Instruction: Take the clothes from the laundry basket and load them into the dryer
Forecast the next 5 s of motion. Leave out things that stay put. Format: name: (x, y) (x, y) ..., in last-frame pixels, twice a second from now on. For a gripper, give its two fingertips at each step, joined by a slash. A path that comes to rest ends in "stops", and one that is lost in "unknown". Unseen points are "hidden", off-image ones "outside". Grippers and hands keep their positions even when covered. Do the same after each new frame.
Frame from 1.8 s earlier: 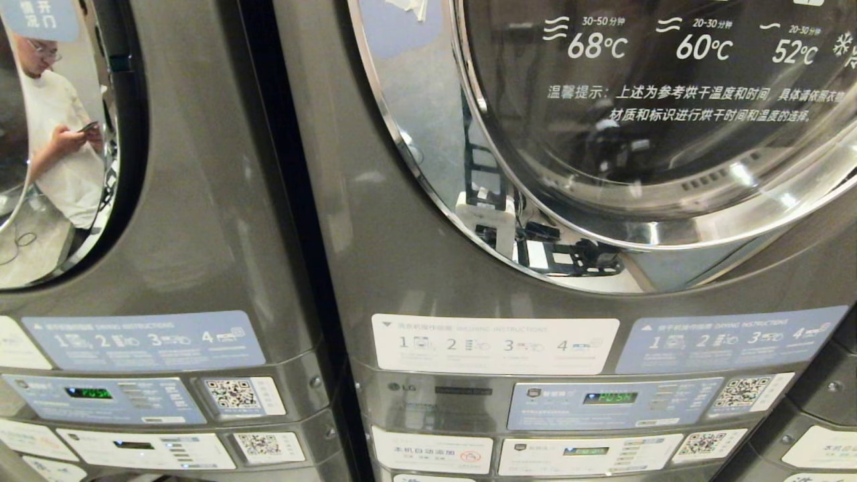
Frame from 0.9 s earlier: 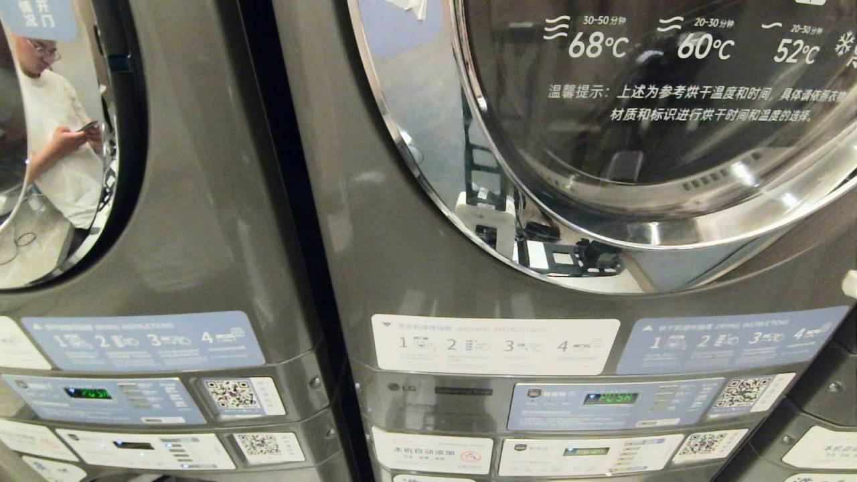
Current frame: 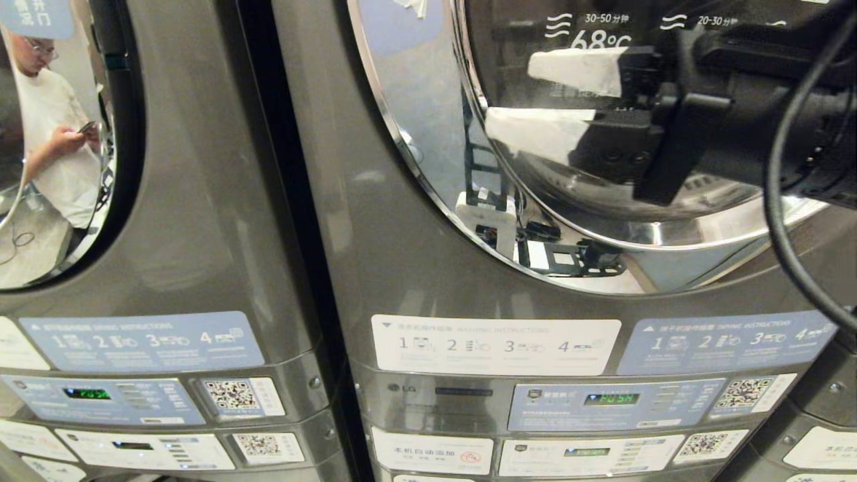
round dryer door: (645, 94) (645, 94) (649, 98) (657, 105) (670, 113) stops
robot's right gripper: (496, 103)/(541, 58) (412, 119)/(471, 72) (403, 148)/(460, 97) (445, 222)/(480, 139) (692, 295)/(644, 165) (841, 272)/(820, 212) (804, 336)/outside outside outside outside outside

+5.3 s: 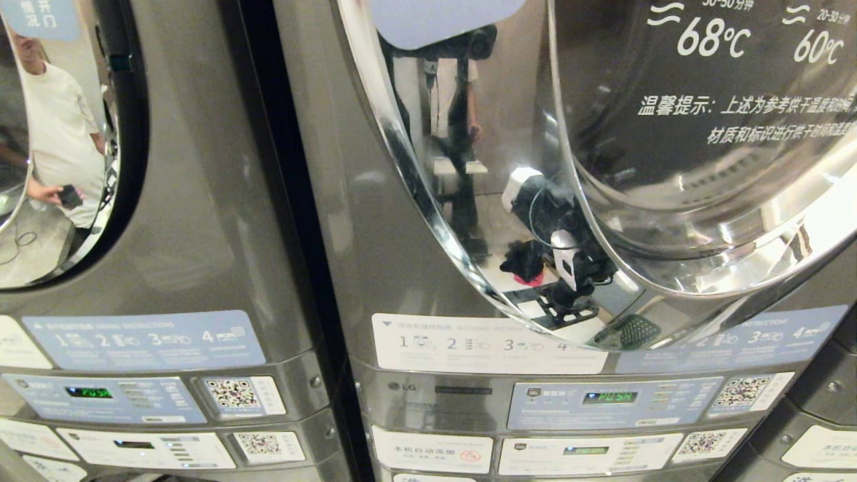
round dryer door: (672, 114) (649, 97) (591, 86) (480, 84) (370, 81) (279, 80) (251, 81) (250, 83) (261, 91) (272, 99) (273, 99)

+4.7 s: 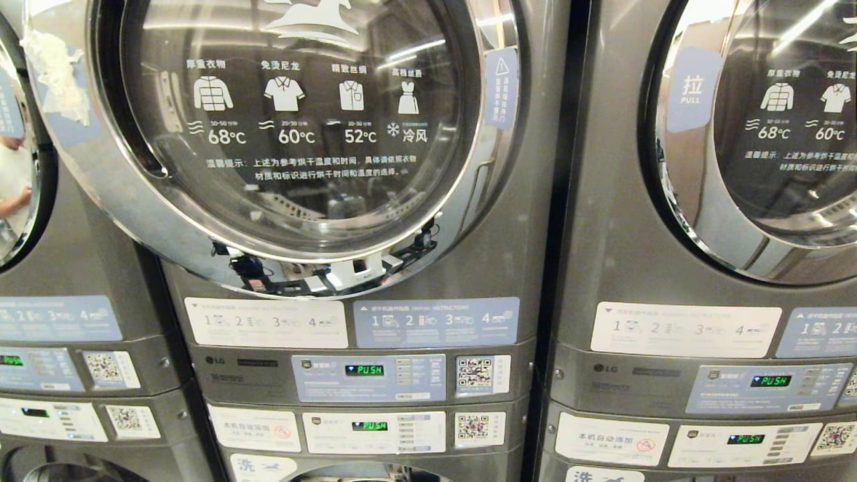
round dryer door: (273, 99) (273, 99) (273, 99) (273, 99) (271, 99) (264, 100) (252, 110) (247, 135) (238, 150) (240, 141) (241, 131)
robot's left gripper: outside outside (35, 223)/(38, 222) (99, 215)/(101, 214) (154, 195)/(155, 195) (165, 207)/(167, 207) (178, 219)/(180, 219) (5, 410)/(5, 414) outside outside outside

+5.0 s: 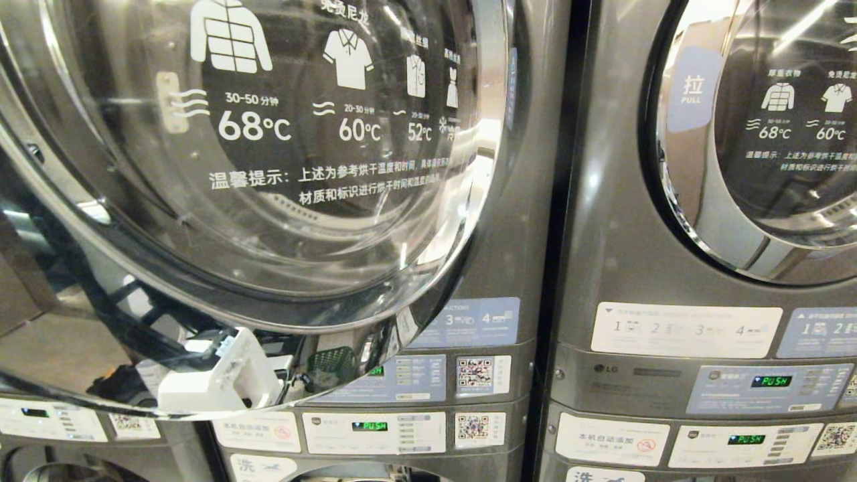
round dryer door: (241, 131) (243, 130) (245, 128) (262, 133) (289, 142) (312, 150) (318, 150) (325, 150) (367, 150) (486, 151) (627, 153)
robot's left gripper: outside outside outside outside outside outside (48, 179)/(51, 179) (209, 136)/(212, 137) (287, 188)/(290, 190) (294, 202)/(296, 205) (443, 177)/(446, 180)

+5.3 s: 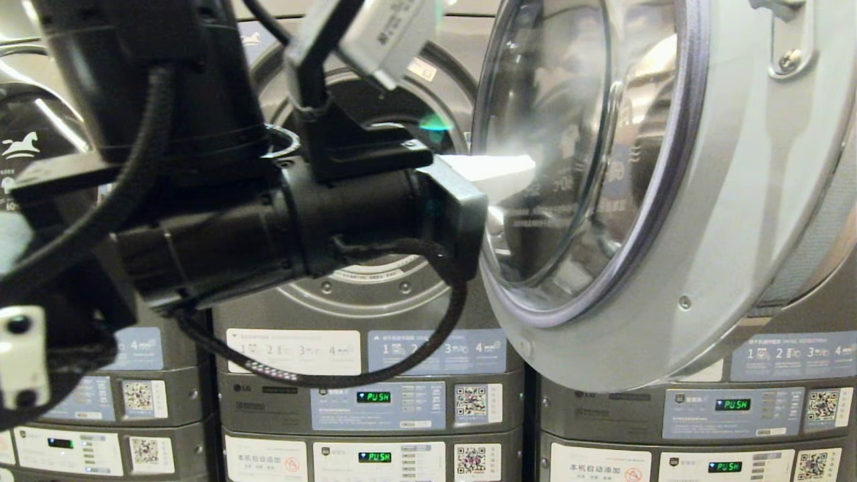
round dryer door: (678, 153) (693, 153) stops
robot's left gripper: (540, 179)/(543, 181) (581, 189)/(584, 192) (320, 289)/(323, 290) outside outside outside outside stops
robot's right gripper: outside outside outside outside outside outside outside outside (855, 164)/outside (847, 225)/(850, 224) outside

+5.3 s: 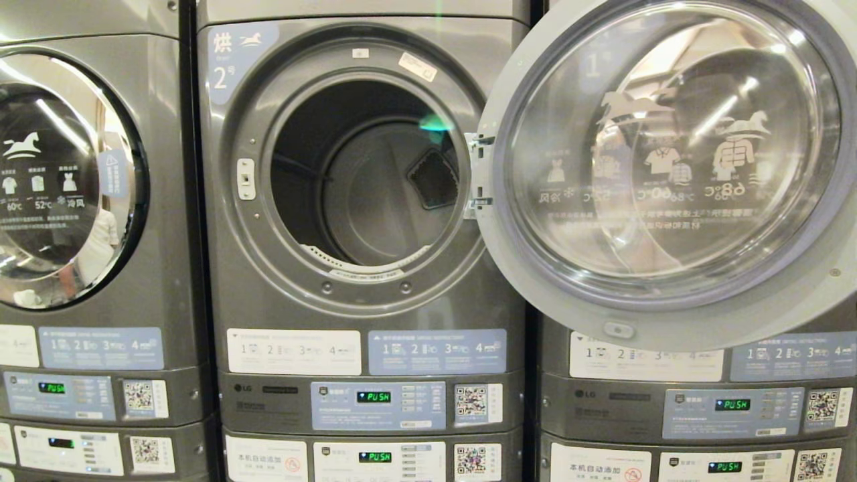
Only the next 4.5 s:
robot's right gripper: outside outside outside (820, 202)/(824, 201) (785, 212)/(789, 212) (782, 205)/(785, 204) (812, 329)/(815, 328) outside outside outside

